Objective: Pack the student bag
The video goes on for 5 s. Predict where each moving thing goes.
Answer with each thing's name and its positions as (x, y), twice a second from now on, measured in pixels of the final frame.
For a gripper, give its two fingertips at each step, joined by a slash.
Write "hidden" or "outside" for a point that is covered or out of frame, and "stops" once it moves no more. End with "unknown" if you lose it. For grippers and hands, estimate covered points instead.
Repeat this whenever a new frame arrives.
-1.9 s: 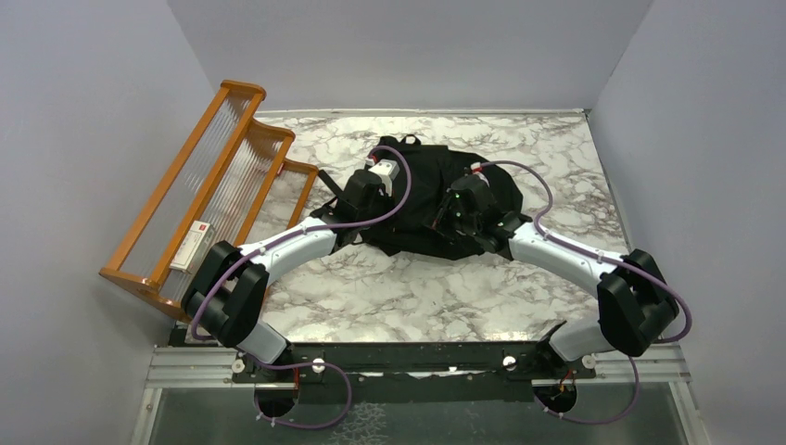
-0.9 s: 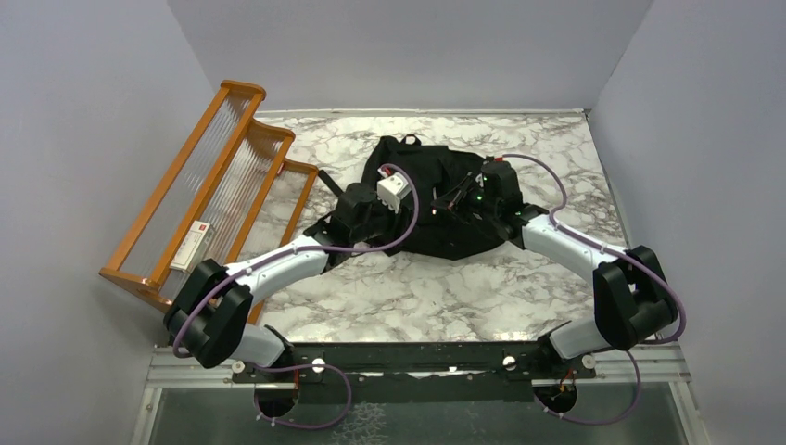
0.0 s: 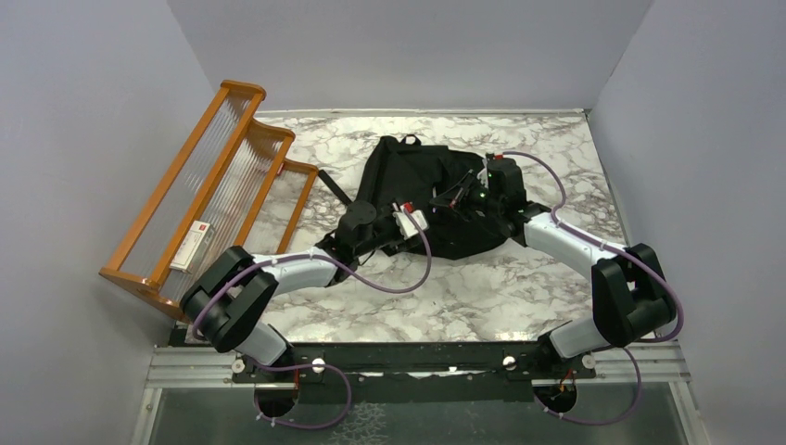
robot's left gripper: (415, 207)/(425, 229) (423, 205)/(430, 226) (428, 219)/(428, 219) (423, 234)/(423, 234) (423, 235)/(423, 235) (420, 232)/(420, 232) (410, 224)/(417, 240) (353, 209)/(373, 214) stops
robot's right gripper: (433, 201)/(433, 201) (433, 201)/(433, 201) (433, 201)/(433, 201) (437, 182)/(437, 182) (443, 178)/(443, 178) (439, 172)/(444, 168) (425, 171)/(429, 164) (403, 212)/(406, 203) (404, 226)/(410, 216) (408, 225)/(413, 219) (409, 222)/(409, 222)

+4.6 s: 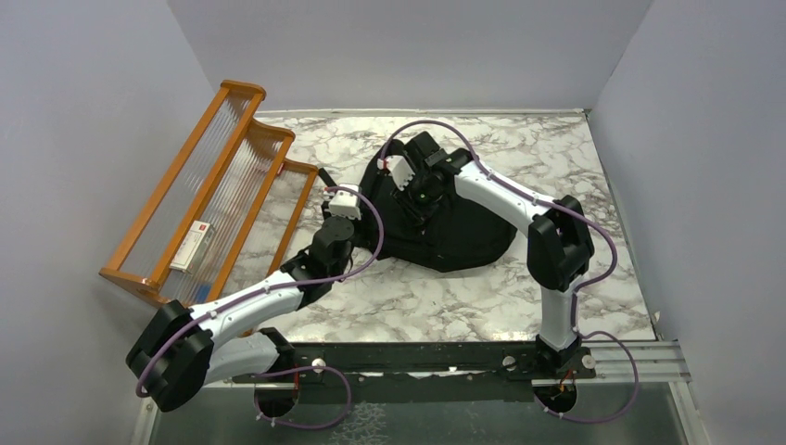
robot's left gripper: (351, 212)/(373, 215) (351, 212)/(375, 216) (372, 208)/(397, 224) (402, 213)/(416, 240) (412, 198)/(426, 226) (417, 210)/(425, 229) (422, 224)/(422, 224) (423, 225)/(423, 225) (423, 224)/(423, 224) (422, 218)/(427, 233) (422, 218)/(428, 238)
robot's right gripper: (409, 225)/(412, 220) (409, 219)/(409, 219) (418, 202)/(418, 202) (421, 198)/(421, 198) (418, 198)/(418, 198) (417, 199)/(417, 199) (420, 197)/(420, 197) (431, 194)/(431, 194) (429, 192)/(429, 192) (429, 189)/(429, 189) (424, 204)/(424, 204)

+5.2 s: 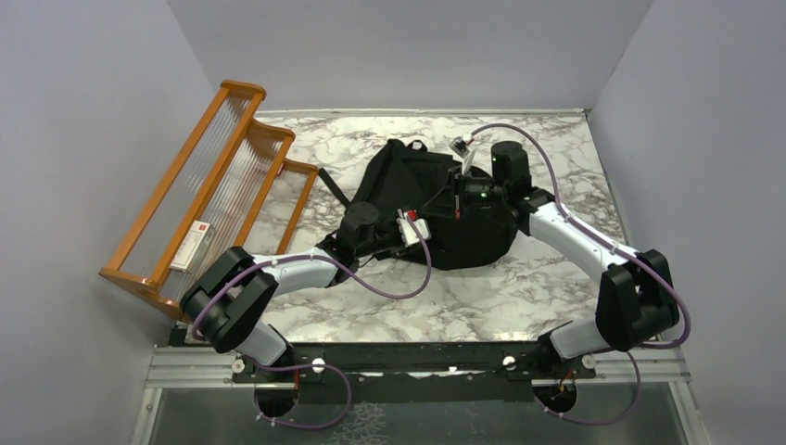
robot's left gripper: (423, 220)/(428, 236) (422, 226)/(425, 234) (415, 208)/(424, 231) (425, 215)/(429, 224) (425, 217)/(436, 227) (414, 211)/(430, 219) (413, 210)/(434, 220) (418, 210)/(436, 218) (413, 218)/(433, 227) (420, 224)/(424, 226) (420, 230)/(420, 230)
robot's right gripper: (421, 210)/(421, 210) (423, 211)/(423, 211) (427, 187)/(427, 187) (429, 188)/(429, 188) (430, 192)/(430, 192) stops

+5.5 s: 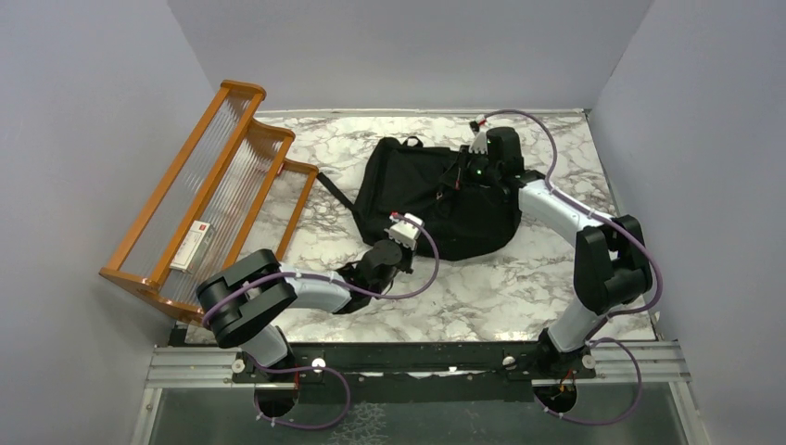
black backpack: (436, 200) (439, 196) (440, 198) (438, 206) (437, 212) (429, 223) (425, 229) stops
robot's left gripper: (415, 241)/(415, 241) (404, 234)/(420, 243) (382, 211)/(405, 218) (385, 212)/(408, 225) (404, 218)/(425, 234) (389, 226)/(414, 238) (367, 239)/(393, 246) (375, 237)/(399, 242) (379, 232)/(404, 238) (394, 238)/(398, 239) (388, 244)/(388, 244)
robot's right gripper: (443, 177)/(443, 177) (441, 167)/(441, 167) (433, 208)/(433, 208) (432, 213)/(432, 213) (424, 203)/(424, 203) (393, 215)/(393, 215) (387, 211)/(387, 211) (386, 211)/(386, 211) (387, 213)/(387, 213) (389, 215)/(389, 215) (403, 212)/(403, 212)

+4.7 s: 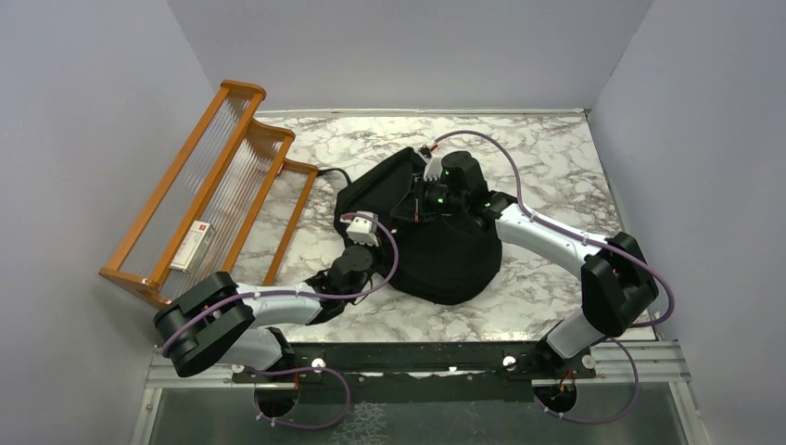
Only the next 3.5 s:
black backpack: (422, 229) (420, 230) (420, 230) (420, 230) (435, 216) (444, 209) stops
robot's left gripper: (393, 241)/(393, 241) (388, 244)/(388, 244) (387, 246)/(387, 246) (387, 245)/(387, 245) (393, 220)/(414, 226) (366, 176)/(399, 179) (340, 156)/(375, 158) (317, 192)/(352, 190)
robot's right gripper: (392, 213)/(392, 213) (416, 209)/(416, 209) (445, 193)/(445, 193) (450, 180)/(450, 180) (466, 156)/(466, 156) (484, 133)/(496, 135) (487, 177)/(511, 181) (510, 186)/(539, 194)

